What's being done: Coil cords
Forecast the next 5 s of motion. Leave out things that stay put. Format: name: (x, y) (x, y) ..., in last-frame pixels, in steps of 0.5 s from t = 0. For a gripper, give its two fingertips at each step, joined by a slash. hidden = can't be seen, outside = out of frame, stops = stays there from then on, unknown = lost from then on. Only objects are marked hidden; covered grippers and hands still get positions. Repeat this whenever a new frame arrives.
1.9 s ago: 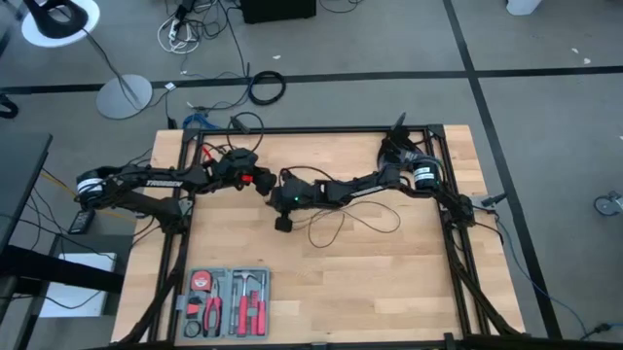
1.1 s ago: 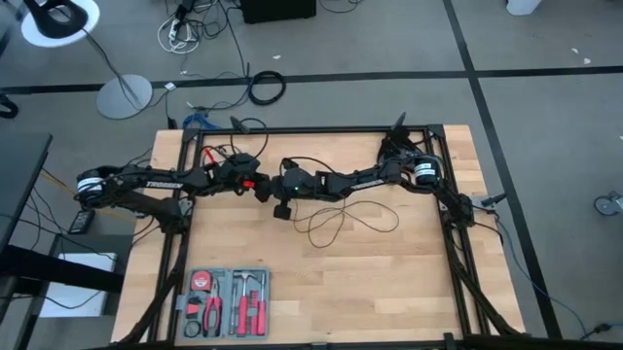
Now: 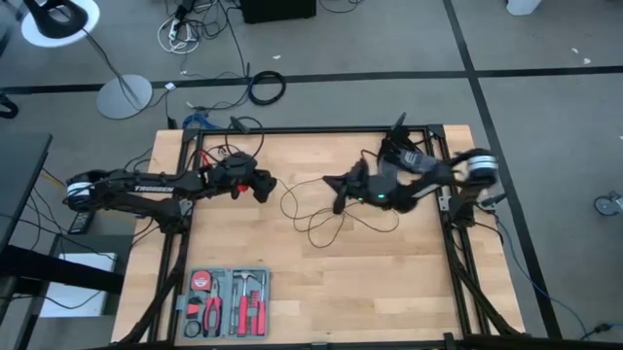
robot's left gripper: (270, 173)/(270, 173) (265, 171)/(265, 171) (262, 166)/(262, 166) (262, 163)/(262, 163) (263, 160)/(263, 160) (270, 160)/(270, 160) (273, 166)/(273, 166) (270, 163)/(270, 163) (267, 167)/(267, 167) (269, 173)/(269, 173) (263, 162)/(263, 162)
robot's right gripper: (323, 177)/(323, 177) (279, 181)/(279, 179) (278, 184)/(281, 177) (281, 186)/(284, 178) (283, 187)/(284, 186) (270, 195)/(271, 195) (266, 196)/(266, 196) (266, 194)/(266, 194) (262, 189)/(262, 189) (276, 170)/(276, 170) (280, 175)/(280, 173)

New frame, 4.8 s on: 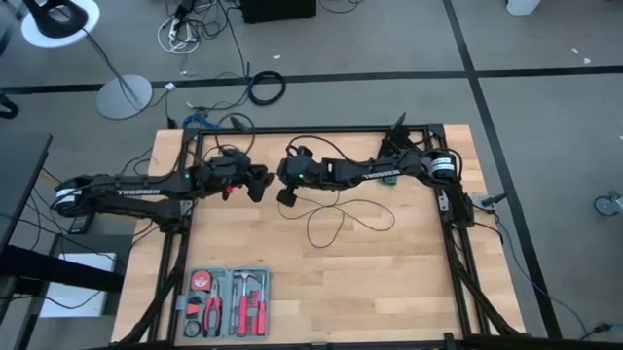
black cord spool: (263, 179) (259, 171) (259, 166) (263, 166) (268, 166) (267, 171) (266, 175) (265, 175) (264, 175) (268, 174) (278, 168)
robot's left gripper: (266, 167)/(266, 167) (261, 160)/(261, 160) (256, 152)/(256, 152) (253, 153)/(253, 153) (268, 155)/(268, 155) (275, 160)/(275, 160) (268, 163)/(268, 163) (267, 161)/(267, 161) (265, 162)/(265, 162) (273, 160)/(273, 160) (279, 157)/(279, 157)
robot's right gripper: (279, 171)/(280, 171) (281, 181)/(284, 175) (282, 184)/(284, 179) (283, 184)/(283, 183) (268, 202)/(268, 202) (277, 206)/(277, 204) (282, 200)/(285, 192) (278, 191)/(282, 184) (300, 197)/(304, 190) (309, 186)/(314, 180) (286, 188)/(290, 182)

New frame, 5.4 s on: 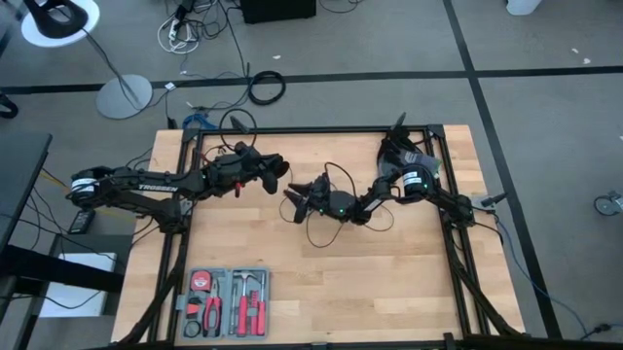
black cord spool: (279, 167) (279, 169) (285, 182) (281, 185) (278, 191) (276, 194) (276, 195) (276, 192) (266, 180) (267, 173) (271, 167)
robot's left gripper: (279, 156)/(279, 156) (280, 156)/(280, 156) (284, 168)/(284, 168) (284, 174)/(284, 174) (281, 180)/(281, 180) (280, 188)/(280, 188) (282, 188)/(282, 188) (282, 183)/(282, 183) (269, 167)/(269, 167) (269, 164)/(269, 164) (272, 154)/(272, 154)
robot's right gripper: (285, 190)/(289, 184) (286, 189)/(287, 189) (265, 203)/(265, 203) (269, 199)/(269, 199) (272, 200)/(272, 200) (276, 194)/(276, 194) (288, 191)/(288, 191) (299, 198)/(301, 191) (304, 191)/(307, 184) (332, 182)/(336, 177) (311, 177)/(315, 172)

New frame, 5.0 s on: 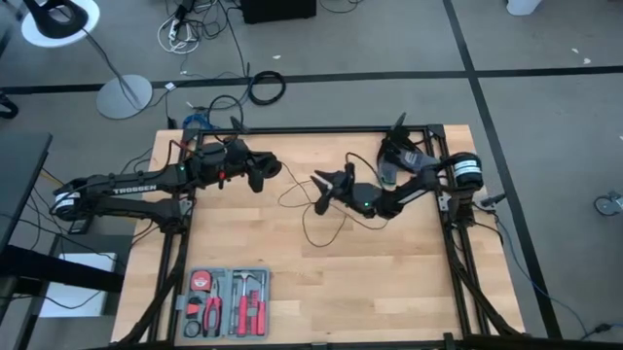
thin dark cord: (325, 207) (324, 206) (324, 206) (324, 206) (321, 203) (321, 198) (323, 192) (325, 186) (320, 190) (314, 195) (307, 195)
black cord spool: (271, 167) (269, 168) (268, 169) (268, 169) (268, 169) (263, 161) (255, 148) (247, 135) (233, 122) (224, 113) (241, 124)
robot's left gripper: (272, 154)/(272, 154) (271, 156)/(271, 156) (270, 157)/(270, 157) (270, 157)/(270, 157) (270, 157)/(270, 157) (267, 146)/(267, 146) (261, 137)/(261, 137) (246, 121)/(246, 121) (225, 100)/(225, 100) (222, 99)/(222, 99) (239, 109)/(239, 109)
robot's right gripper: (311, 177)/(315, 172) (324, 211)/(326, 206) (338, 231)/(337, 225) (341, 230)/(339, 225) (335, 230)/(335, 229) (359, 217)/(359, 217) (401, 210)/(401, 210) (402, 220)/(402, 220) (421, 263)/(421, 263) (406, 253)/(406, 253) (366, 231)/(372, 226)

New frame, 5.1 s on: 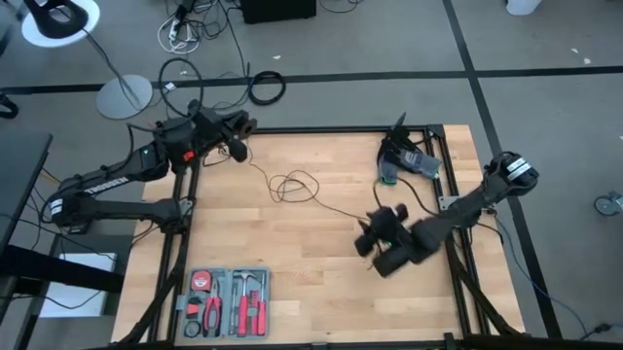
black cord spool: (244, 126) (263, 155) (267, 163) (269, 168) (269, 167) (269, 177) (266, 183) (265, 184) (261, 179) (250, 172) (251, 174)
robot's left gripper: (244, 112)/(244, 112) (267, 141)/(267, 141) (271, 160)/(271, 160) (270, 155)/(270, 155) (270, 154)/(270, 154) (270, 163)/(270, 163) (268, 177)/(268, 177) (271, 174)/(271, 174) (266, 166)/(266, 166) (251, 161)/(251, 161) (249, 164)/(249, 164)
robot's right gripper: (358, 219)/(366, 213) (315, 183)/(322, 175) (285, 195)/(287, 189) (266, 200)/(268, 194) (266, 196)/(267, 196) (254, 206)/(254, 205) (264, 186)/(264, 186) (279, 181)/(279, 181) (283, 188)/(286, 182) (301, 196)/(303, 191) (286, 194)/(287, 191)

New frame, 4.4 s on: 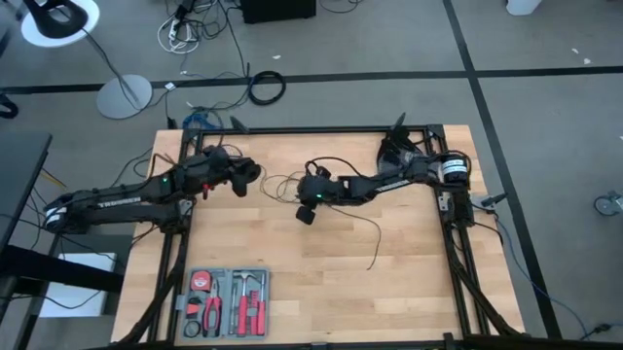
thin dark cord: (313, 200) (314, 201) (314, 201) (314, 201) (315, 201) (317, 202) (321, 203) (328, 204) stops
black cord spool: (250, 172) (251, 174) (252, 175) (252, 176) (256, 174) (268, 174) (287, 176) (310, 177) (312, 177) (301, 176) (291, 175)
robot's left gripper: (251, 160)/(251, 160) (249, 163)/(249, 163) (250, 166)/(250, 166) (250, 164)/(250, 164) (250, 163)/(250, 163) (268, 162)/(268, 162) (295, 164)/(295, 164) (329, 166)/(329, 166) (313, 165)/(313, 165) (297, 159)/(297, 159) (290, 160)/(290, 160)
robot's right gripper: (297, 195)/(299, 190) (297, 186)/(299, 184) (271, 189)/(273, 184) (263, 186)/(268, 177) (262, 189)/(266, 180) (272, 193)/(276, 185) (333, 191)/(337, 186) (319, 190)/(323, 185) (322, 191)/(325, 186) (318, 206)/(320, 201) (308, 203)/(310, 200)

